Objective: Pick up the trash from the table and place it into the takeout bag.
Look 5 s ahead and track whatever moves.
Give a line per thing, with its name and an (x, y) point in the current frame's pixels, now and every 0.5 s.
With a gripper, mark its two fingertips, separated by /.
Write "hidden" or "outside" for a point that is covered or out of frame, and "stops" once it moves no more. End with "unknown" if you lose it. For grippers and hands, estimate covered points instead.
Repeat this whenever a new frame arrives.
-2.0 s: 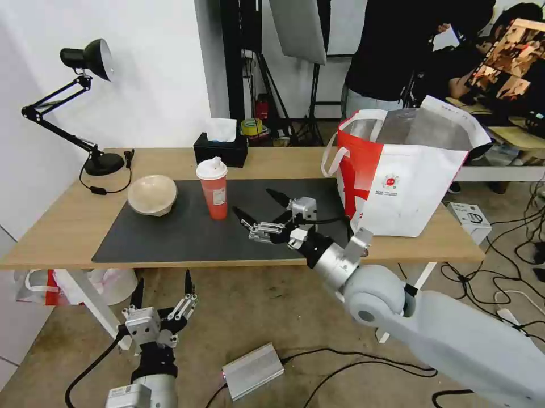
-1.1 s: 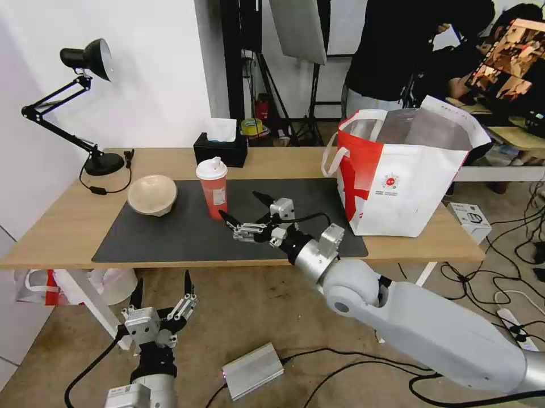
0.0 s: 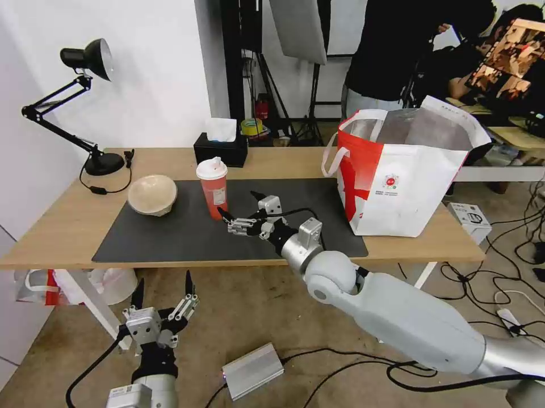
robot's right gripper: (251, 193)/(219, 209) (248, 193)/(216, 209) (249, 193)/(218, 207) (247, 193)/(216, 206) (244, 192)/(213, 205) (242, 191)/(212, 204) (240, 191)/(209, 203) (239, 189)/(208, 202) (237, 187)/(207, 198) stops

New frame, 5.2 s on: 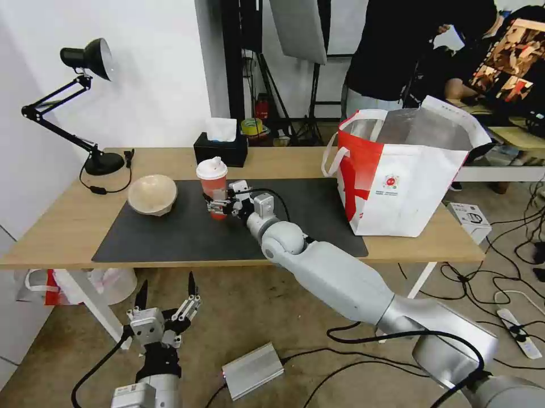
red cup with white lid: (214, 188) (214, 188) (214, 188) (214, 188) (214, 188) (213, 188) (212, 186) (215, 180) (221, 174) (241, 167) (255, 161)
robot's right gripper: (234, 184)/(204, 195) (230, 183)/(201, 194) (226, 179)/(196, 190) (224, 179)/(194, 189) (225, 178)/(196, 187) (218, 179)/(195, 186) (209, 182)/(201, 184) (210, 175)/(206, 176) (218, 169)/(213, 170) (236, 162)/(231, 164) (250, 156)/(245, 157)

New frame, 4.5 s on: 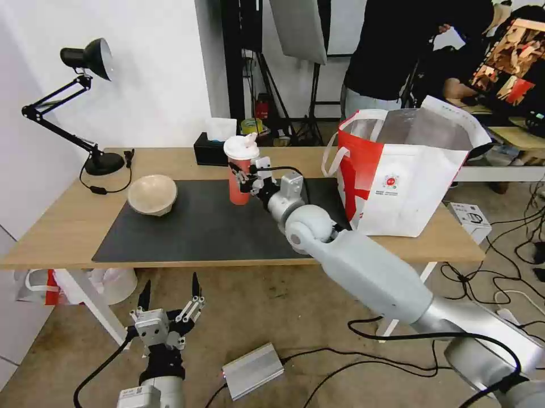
red cup with white lid: (241, 167) (255, 161) (268, 152) (282, 139) (301, 122) (317, 107) (334, 96) (358, 87) (382, 86) (397, 91) (413, 97)
robot's right gripper: (236, 162)/(231, 164) (250, 156)/(245, 157) (262, 146)/(257, 147) (274, 135)/(269, 136) (296, 112)/(291, 113) (309, 103)/(305, 103) (325, 91)/(321, 91) (353, 83)/(349, 83) (379, 72)/(374, 72) (399, 76)/(395, 76) (409, 87)/(405, 87)

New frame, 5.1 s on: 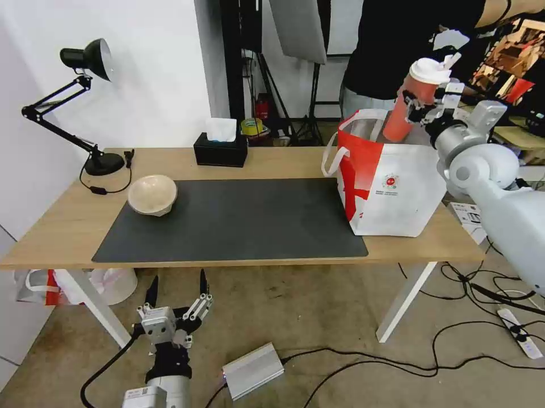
red cup with white lid: (416, 98) (410, 117) (400, 134) (391, 140) hidden hidden hidden hidden hidden hidden hidden
robot's right gripper: (410, 93)/(405, 92) (403, 119)/(399, 119) (398, 123)/(390, 123) (402, 125)/(375, 124) (412, 121)/(378, 120) (415, 112)/(380, 111) (425, 87)/(386, 83) (415, 114)/(372, 114) (403, 141)/(359, 143) (391, 194)/(347, 197) (391, 229)/(346, 231)

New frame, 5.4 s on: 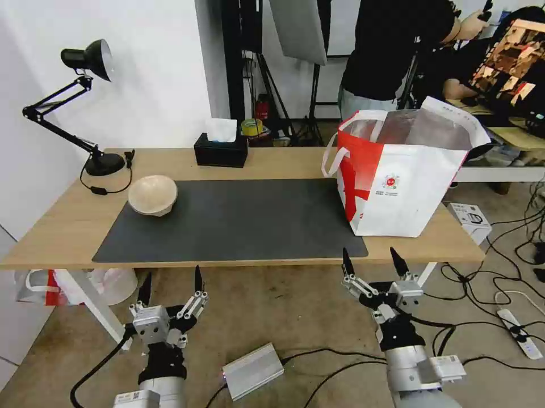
robot's left gripper: (149, 277)/(198, 268) (148, 277)/(197, 268) (147, 276)/(196, 267) (147, 276)/(195, 267) (120, 264)/(169, 250) (126, 271)/(160, 246) (139, 271)/(158, 239) (117, 265)/(132, 230) (111, 258)/(126, 223) (125, 247)/(135, 211) (127, 233)/(137, 199)
robot's right gripper: (392, 250)/(346, 251) (390, 266)/(344, 267) stops

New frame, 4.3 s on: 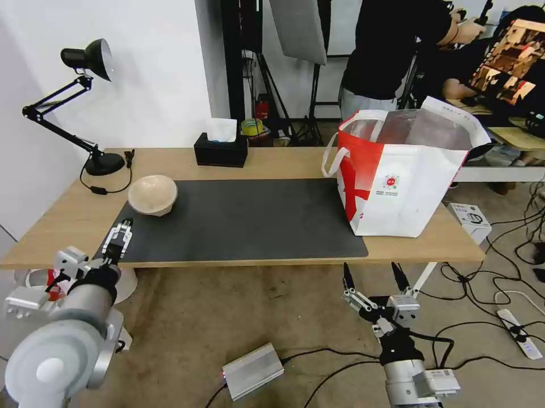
robot's left gripper: (118, 253)/(130, 218) (127, 240)/(137, 205) (127, 229)/(139, 196) (129, 231)/(142, 197) (132, 227)/(144, 194) (138, 218)/(149, 186) (136, 218)/(148, 186) (141, 220)/(152, 188) (150, 220)/(161, 189) (148, 217)/(159, 186) (148, 215)/(159, 184)

